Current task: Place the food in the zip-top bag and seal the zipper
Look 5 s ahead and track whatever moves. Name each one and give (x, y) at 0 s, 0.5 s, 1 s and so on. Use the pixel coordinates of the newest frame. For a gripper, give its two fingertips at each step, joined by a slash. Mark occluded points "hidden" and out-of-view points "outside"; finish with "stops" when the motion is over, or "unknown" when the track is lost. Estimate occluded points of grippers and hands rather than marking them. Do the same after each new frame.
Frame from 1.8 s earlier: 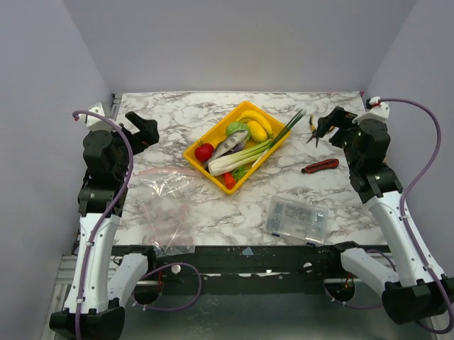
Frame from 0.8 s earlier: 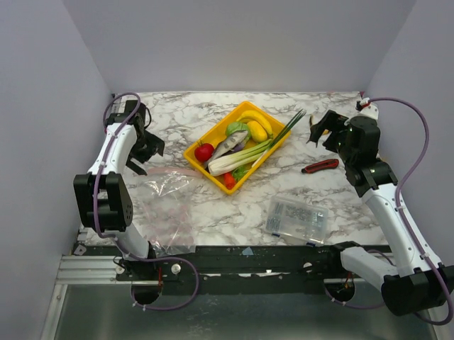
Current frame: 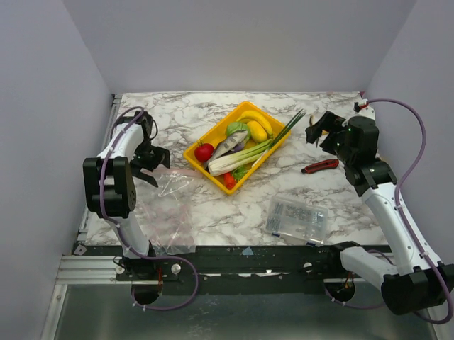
clear zip-top bag: (167, 210) (160, 209) (140, 190) (147, 186) (159, 183) (166, 175) (171, 165) (171, 160) (168, 161) (165, 163) (166, 164)
robot's left gripper: (156, 186)/(167, 169) (155, 179)/(155, 178) (132, 159)/(132, 158) (165, 166)/(166, 166) (181, 166)/(182, 166) (178, 166)/(188, 166) (183, 168)/(184, 168) (168, 164)/(169, 164) (169, 167)/(169, 167) stops
robot's right gripper: (309, 128)/(332, 138) (293, 137)/(316, 145) (229, 155)/(251, 154) (198, 163)/(211, 161) (188, 174)/(202, 173) (193, 168)/(193, 168) (192, 167)/(192, 167) (191, 176)/(191, 176) (184, 172)/(194, 172) (207, 150)/(227, 158) (244, 140)/(256, 158)

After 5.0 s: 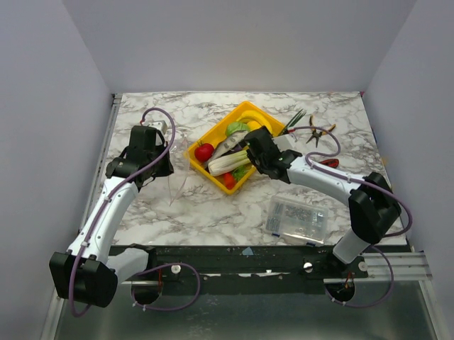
clear zip-top bag: (166, 164) (167, 164) (167, 164) (167, 164) (167, 164) (164, 176) (161, 186) (160, 190) (159, 192) (155, 197) (153, 198)
celery bunch: (241, 157) (241, 157) (241, 157) (240, 156) (238, 151) (218, 137) (199, 127) (192, 127) (184, 151) (187, 161) (188, 164)
robot's right gripper: (244, 140)/(256, 158) (243, 146)/(253, 164) (242, 148)/(249, 163) (242, 152)/(245, 159) (243, 144)/(247, 148) (233, 127)/(236, 129) (196, 128)/(198, 127) (189, 137)/(192, 135) (182, 160)/(185, 158) (185, 168)/(188, 167) (185, 166)/(189, 166)

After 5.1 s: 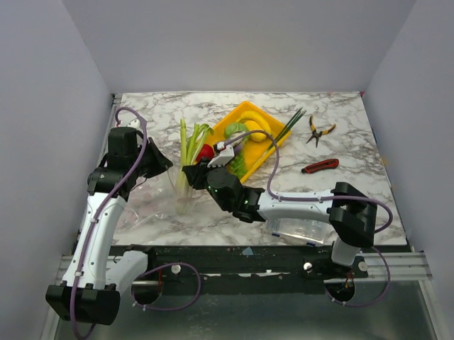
clear zip-top bag: (153, 198) (154, 198) (155, 196) (157, 193) (161, 196) (163, 194) (163, 195) (164, 194) (174, 192) (188, 191) (191, 190)
celery bunch: (188, 164) (188, 161) (189, 159) (192, 160) (203, 168) (212, 173) (213, 174) (214, 171) (218, 157) (212, 160) (208, 166)
robot's left gripper: (171, 163)/(171, 163) (175, 165)/(175, 165) (178, 164)/(178, 163) (179, 166)/(179, 166) (182, 172)/(182, 172) (185, 173)/(185, 173) (186, 172)/(187, 172) (187, 173)/(188, 173) (186, 171)/(186, 171) (197, 168)/(198, 168) (199, 159)/(199, 159)
robot's right gripper: (185, 167)/(189, 166) (186, 159)/(189, 159) (177, 169)/(196, 166) (195, 158)/(219, 155) (201, 149)/(222, 149) (212, 153)/(233, 157) (220, 159)/(239, 169) (218, 158)/(225, 164) (224, 145)/(225, 146) (208, 144)/(209, 143) (211, 150)/(212, 150)

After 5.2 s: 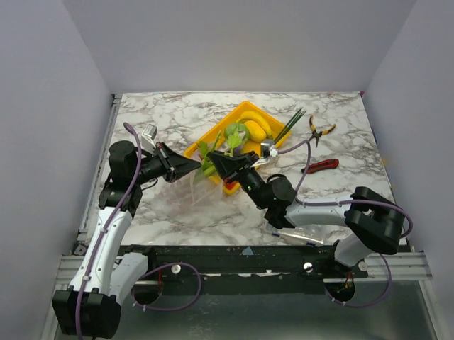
clear zip-top bag: (188, 188) (186, 191) (180, 189) (170, 192) (165, 194) (165, 195) (167, 194) (171, 190) (170, 190) (164, 193) (163, 190)
celery bunch: (209, 166) (207, 178) (203, 186) (202, 189) (199, 195) (195, 198) (190, 195) (198, 192) (200, 199) (193, 207) (183, 208)
robot's left gripper: (200, 163)/(200, 162) (201, 170)/(201, 169) (192, 166)/(192, 166) (193, 170)/(193, 170) (193, 172)/(194, 172) (195, 176)/(195, 176) (195, 175)/(195, 175) (190, 179)/(190, 179) (189, 181)/(190, 181) (193, 193)/(193, 193) (193, 193)/(193, 192)
robot's right gripper: (211, 150)/(212, 149) (204, 151)/(212, 147) (209, 177)/(229, 166) (203, 171)/(212, 155) (204, 194)/(208, 179) (211, 206)/(216, 188) (213, 190)/(214, 189) (207, 184)/(207, 184) (204, 196)/(205, 196) (196, 207)/(208, 195) (190, 218)/(201, 203)

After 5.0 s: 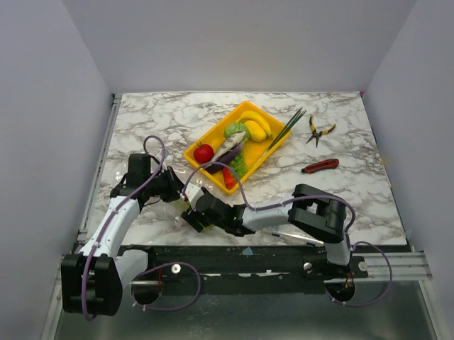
clear zip-top bag: (163, 190) (172, 186) (174, 177) (170, 179) (170, 183) (169, 185) (169, 185) (170, 184) (172, 185) (174, 183) (174, 173)
celery bunch: (183, 208) (187, 195) (188, 193) (190, 199) (184, 207) (188, 209) (188, 207) (186, 205) (192, 203) (192, 201) (186, 190)
robot's left gripper: (193, 192)/(193, 192) (190, 192)/(190, 192) (189, 189)/(189, 189) (185, 181)/(186, 180) (193, 197)/(193, 197) (193, 195)/(193, 195) (193, 192)/(193, 192) (193, 194)/(193, 194) (192, 196)/(192, 196) (191, 193)/(191, 193) (196, 190)/(196, 190)
robot's right gripper: (190, 218)/(201, 203) (197, 204)/(198, 204) (191, 198)/(192, 198) (189, 197)/(191, 197) (192, 220)/(203, 208) (193, 216)/(203, 205) (189, 219)/(198, 211) (188, 220)/(197, 208) (194, 204)/(194, 204) (192, 203)/(192, 203) (183, 192)/(184, 192)

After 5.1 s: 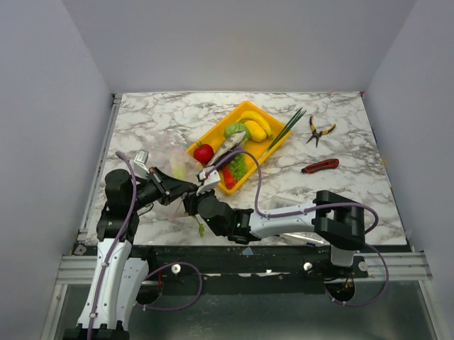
clear zip-top bag: (175, 170) (182, 182) (180, 185) (178, 187) (181, 182) (174, 166) (158, 156) (155, 164) (152, 165) (160, 165) (162, 163)
celery bunch: (185, 188) (195, 203) (193, 201) (191, 200) (184, 192) (172, 176) (165, 170) (163, 183) (158, 183) (164, 182) (165, 180)
robot's left gripper: (195, 185)/(195, 185) (198, 187)/(198, 186) (198, 188)/(198, 188) (194, 184)/(194, 184) (171, 168)/(171, 168) (151, 146)/(151, 146) (155, 169)/(156, 169) (133, 145)/(134, 145) (141, 155)/(142, 155) (157, 145)/(157, 145) (157, 142)/(158, 142)
robot's right gripper: (181, 191)/(185, 190) (200, 209)/(217, 201) (215, 209)/(227, 205) (207, 202)/(207, 202) (175, 144)/(175, 144) (174, 140)/(174, 140) (172, 157)/(172, 157) (163, 140)/(163, 140) (163, 157)/(164, 157) (172, 146)/(185, 143) (221, 136)/(242, 135)

